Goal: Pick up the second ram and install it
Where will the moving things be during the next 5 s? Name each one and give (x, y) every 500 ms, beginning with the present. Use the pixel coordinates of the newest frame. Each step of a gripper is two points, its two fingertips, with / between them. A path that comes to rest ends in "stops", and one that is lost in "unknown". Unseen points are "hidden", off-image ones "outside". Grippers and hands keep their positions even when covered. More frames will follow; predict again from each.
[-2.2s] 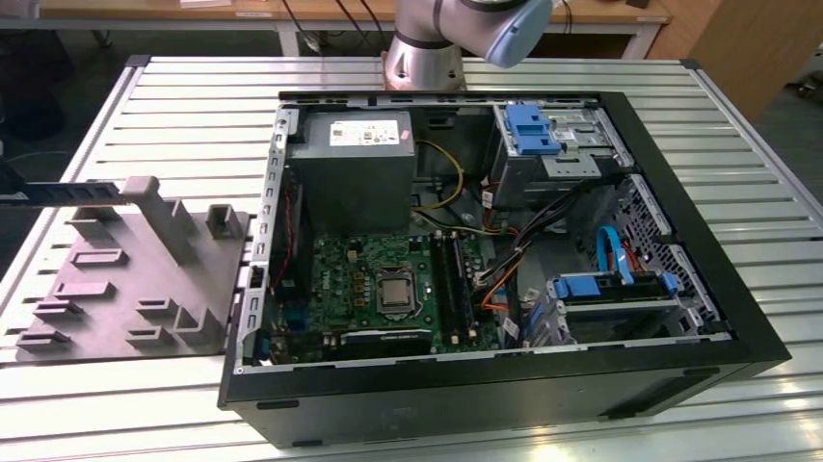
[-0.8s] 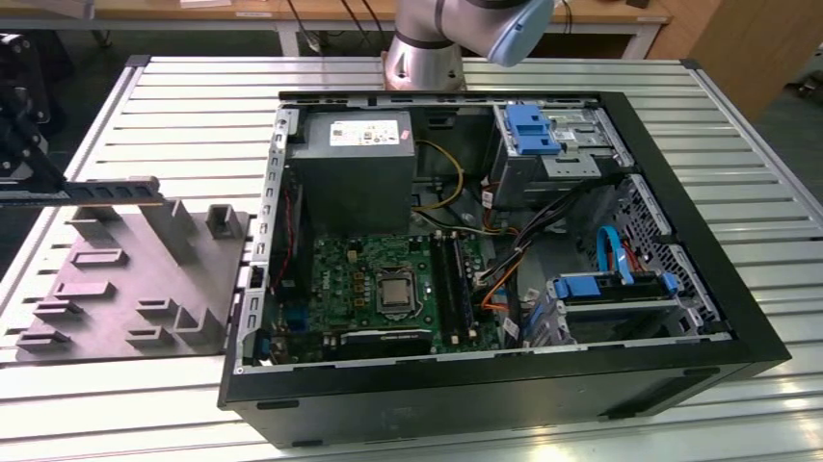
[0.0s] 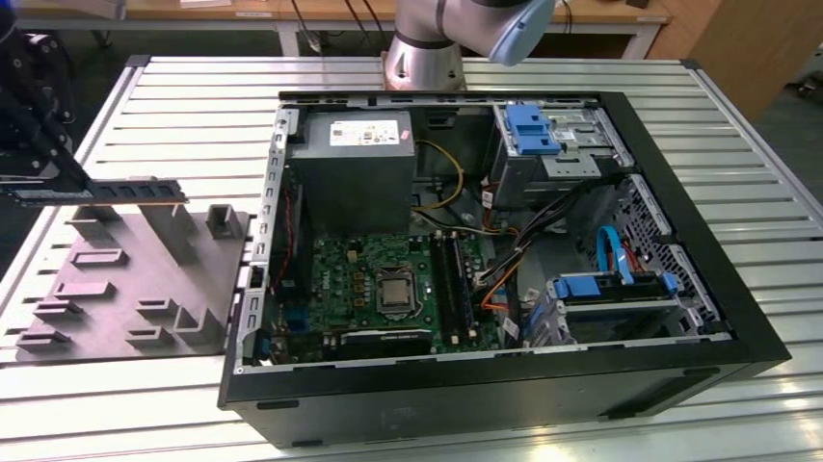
blue RAM stick: (98, 193) (112, 193) (128, 192) (145, 191) (162, 190) (183, 189) (204, 189) (224, 188) (245, 188) (266, 187) (289, 187)
gripper: (78, 196)/(77, 198) (93, 196)/(92, 197) (110, 195)/(109, 197) (128, 195)/(127, 196) (146, 194)/(146, 195) (167, 193)/(166, 195) (188, 193)/(187, 194) (209, 192)/(208, 193) (230, 191)/(229, 193) (251, 190)/(251, 192) (273, 190)/(273, 191)

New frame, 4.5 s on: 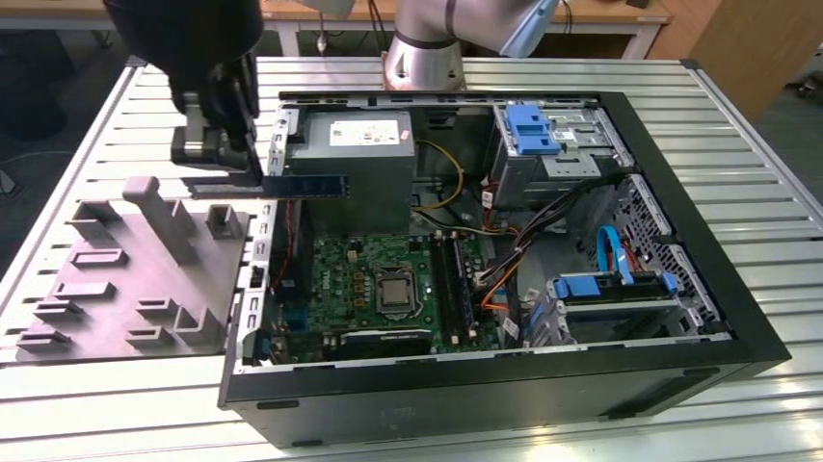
blue RAM stick: (266, 187) (289, 187) (311, 186) (334, 185) (356, 185) (366, 184) (375, 184) (385, 184) (393, 184) (395, 189) (397, 193)
gripper: (251, 190)/(251, 192) (273, 190)/(273, 191) (297, 189)/(297, 190) (320, 188)/(320, 189) (342, 187)/(342, 188) (361, 186)/(361, 188) (378, 186)/(378, 187) (381, 186)/(381, 187) (382, 187)/(382, 188) (387, 190)/(387, 192) (388, 195)/(388, 196)

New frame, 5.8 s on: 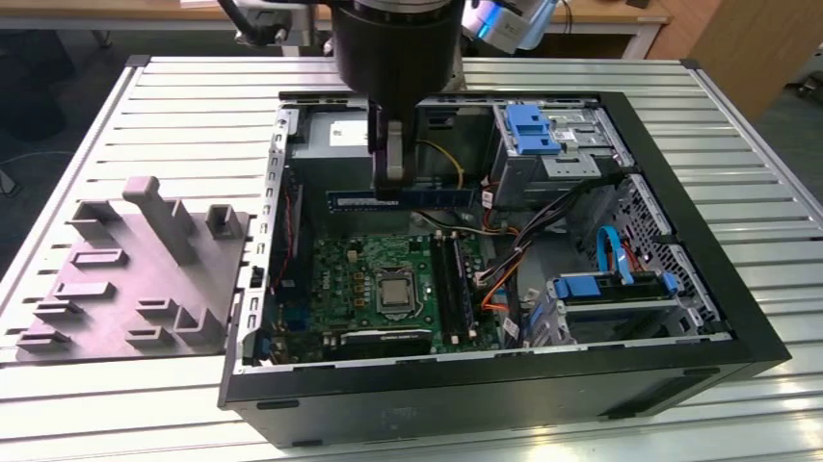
blue RAM stick: (400, 200) (400, 204) (400, 208) (400, 212) (400, 217) stops
gripper: (389, 203)/(389, 204) (389, 207)/(389, 208) (389, 211)/(389, 212) (389, 215)/(389, 217) (389, 219)/(389, 220) stops

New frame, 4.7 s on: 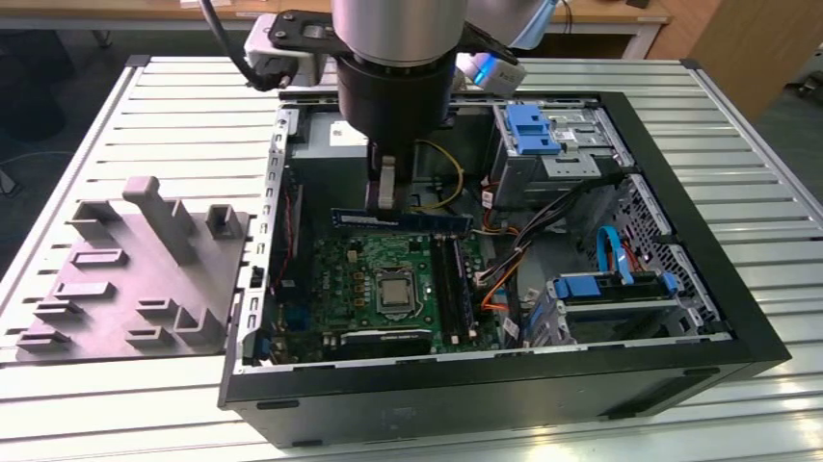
blue RAM stick: (401, 221) (401, 222) (402, 224) (403, 226) (403, 228) (404, 229) (404, 231) (405, 234) stops

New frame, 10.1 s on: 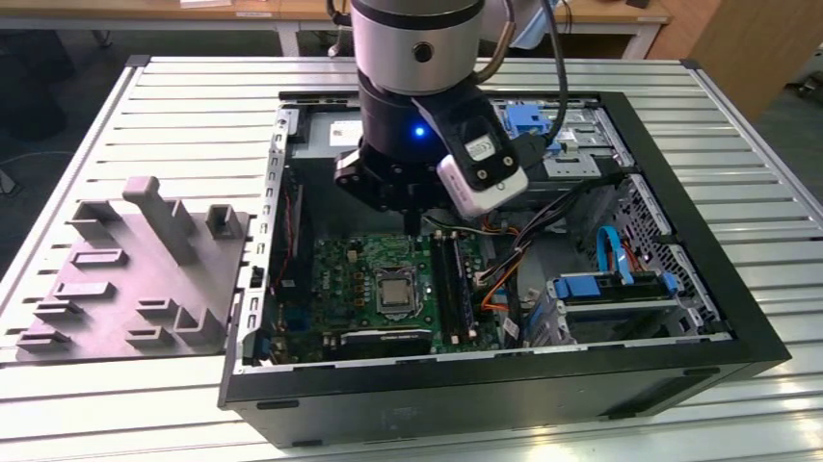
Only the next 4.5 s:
blue RAM stick: (413, 243) (423, 243) (431, 243) (438, 245) (439, 249) (441, 252) (444, 255) (447, 259) (450, 262) (452, 265)
gripper: (414, 234)/(413, 234) (424, 234)/(423, 234) (432, 234)/(431, 235) (437, 237)/(435, 237) (437, 241)/(436, 241) (438, 245)/(437, 245) (441, 247)/(440, 247) (445, 249)/(444, 249) (448, 251)/(446, 251) (450, 253)/(449, 253)

